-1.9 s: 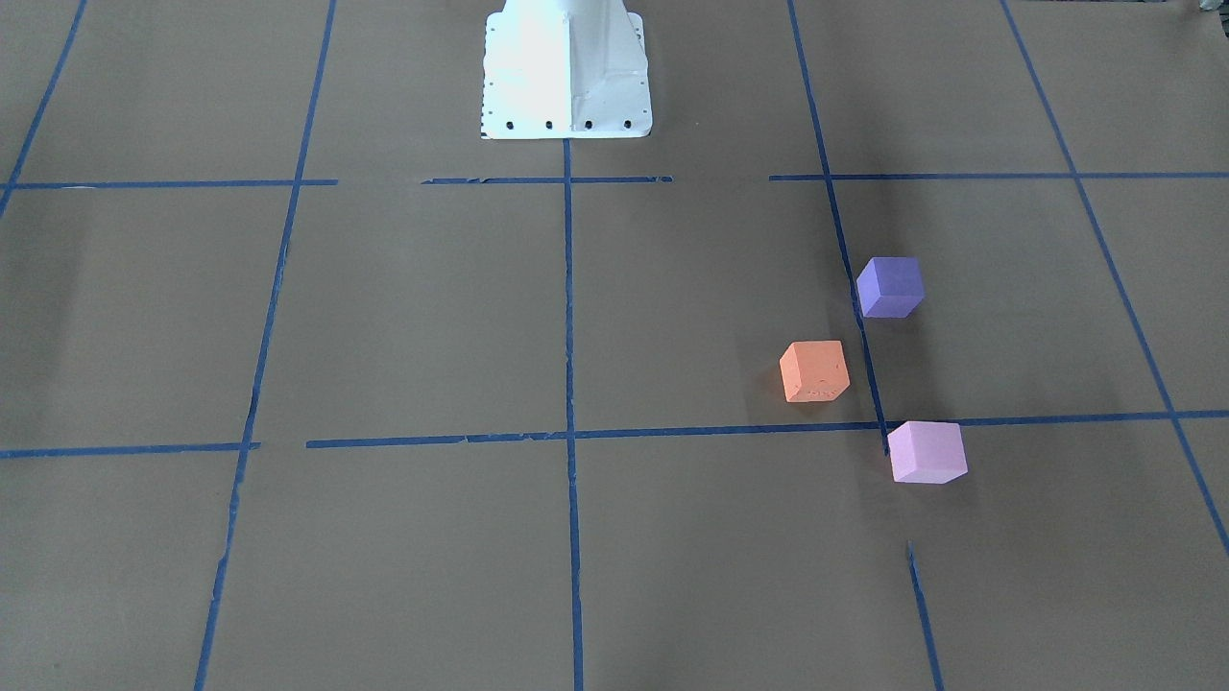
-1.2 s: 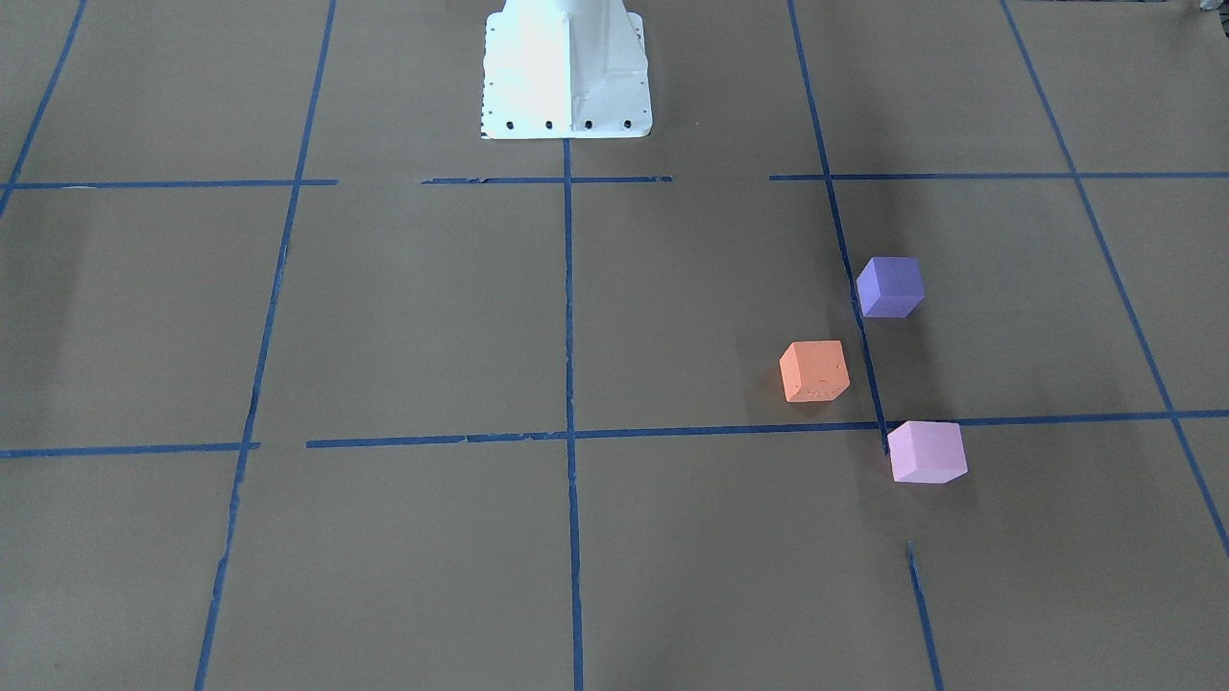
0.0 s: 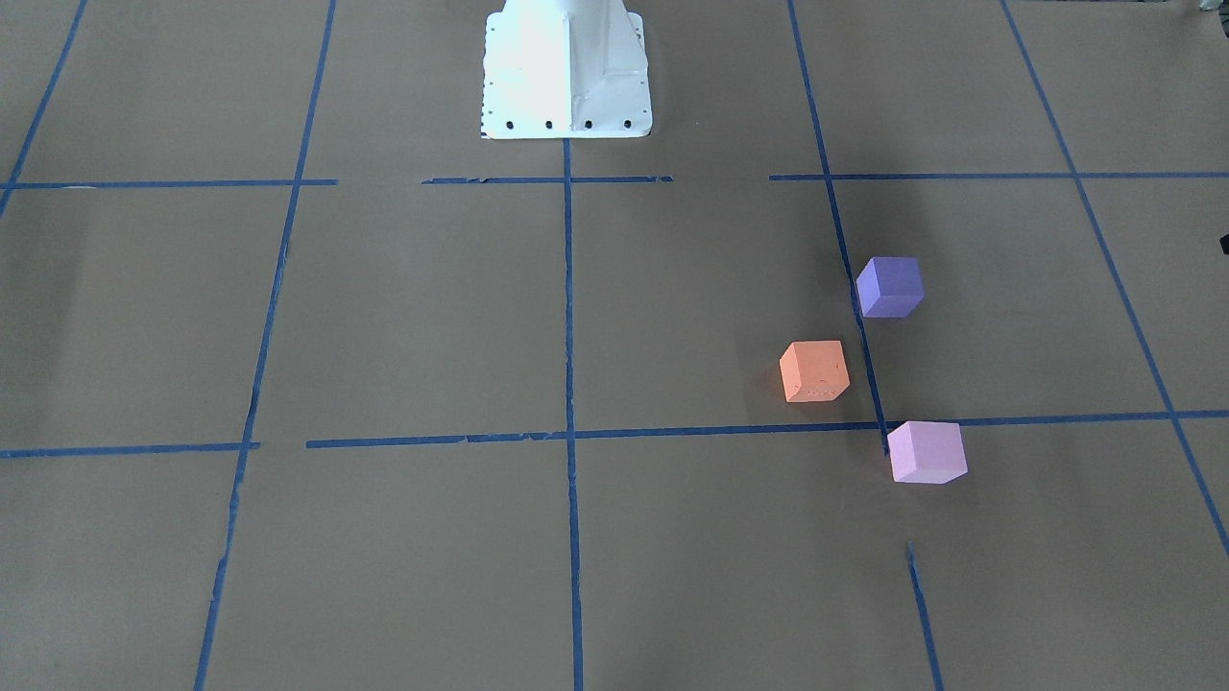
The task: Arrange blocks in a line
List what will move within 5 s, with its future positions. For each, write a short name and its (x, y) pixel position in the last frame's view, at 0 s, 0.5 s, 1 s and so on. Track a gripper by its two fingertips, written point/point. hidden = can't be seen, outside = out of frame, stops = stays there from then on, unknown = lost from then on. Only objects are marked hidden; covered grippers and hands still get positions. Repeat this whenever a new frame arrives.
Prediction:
robot's left gripper: outside/(1185, 271) (1111, 330)/(1038, 317) (963, 338)/(895, 325) (887, 345)/(821, 337) (862, 349)/(797, 347) (850, 350)/(786, 350) (845, 350)/(782, 350) (846, 357)/(784, 357) (843, 364)/(781, 363) (840, 367)/(782, 367) (829, 371)/(788, 371)

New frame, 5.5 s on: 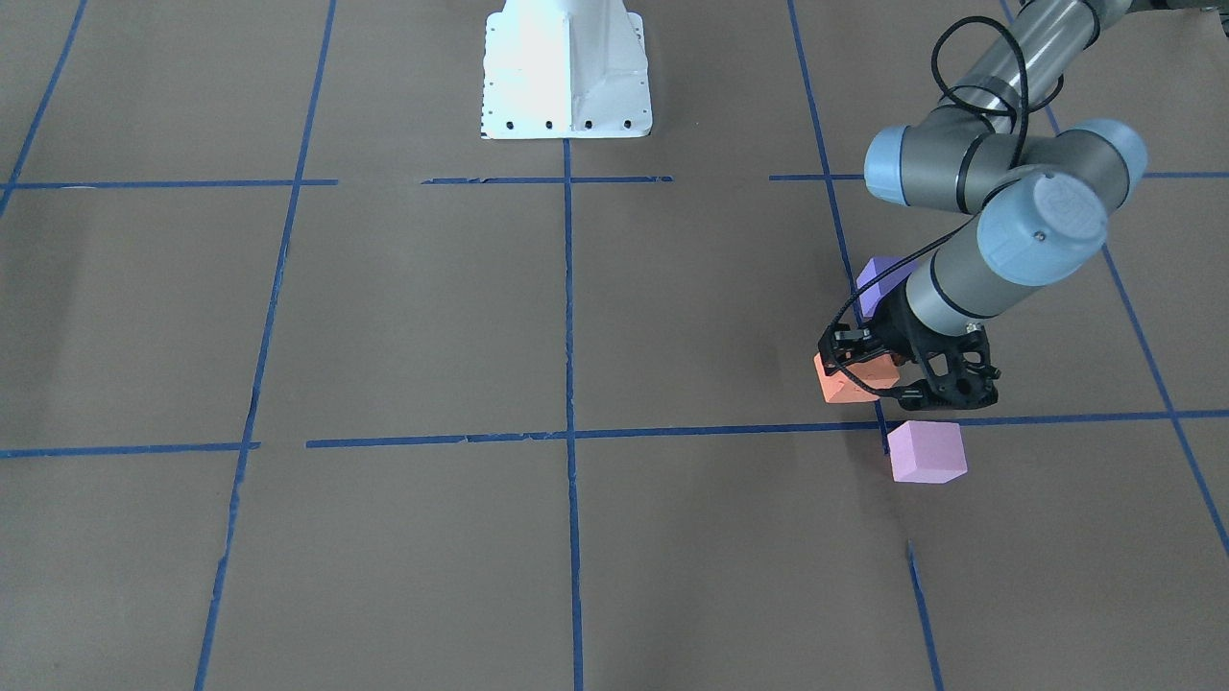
orange block: (856, 370) (904, 364) (947, 359) (945, 357) (936, 357) (928, 358) (922, 359) (918, 360) stops
robot's left gripper: (873, 366)/(830, 367) (946, 358)/(903, 359) (961, 354)/(919, 353) (958, 352)/(917, 352) (948, 353)/(908, 353) (936, 354)/(897, 354) (933, 355)/(894, 354) (929, 357)/(889, 356) (937, 356)/(880, 354) (940, 354)/(877, 352) (954, 350)/(889, 348)

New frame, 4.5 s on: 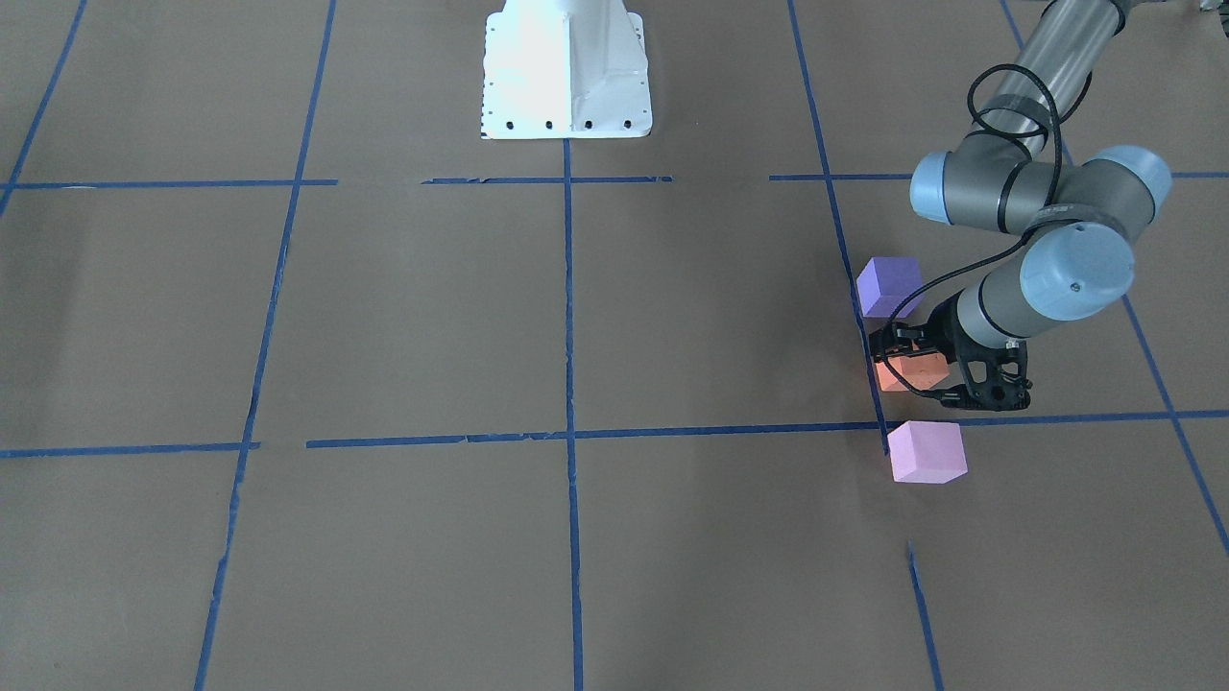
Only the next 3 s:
robot's left gripper: (940, 355)/(877, 353) (951, 350)/(887, 348) (1004, 342)/(934, 342) (1164, 336)/(1083, 329) outside/(1206, 287) outside/(1220, 253) outside

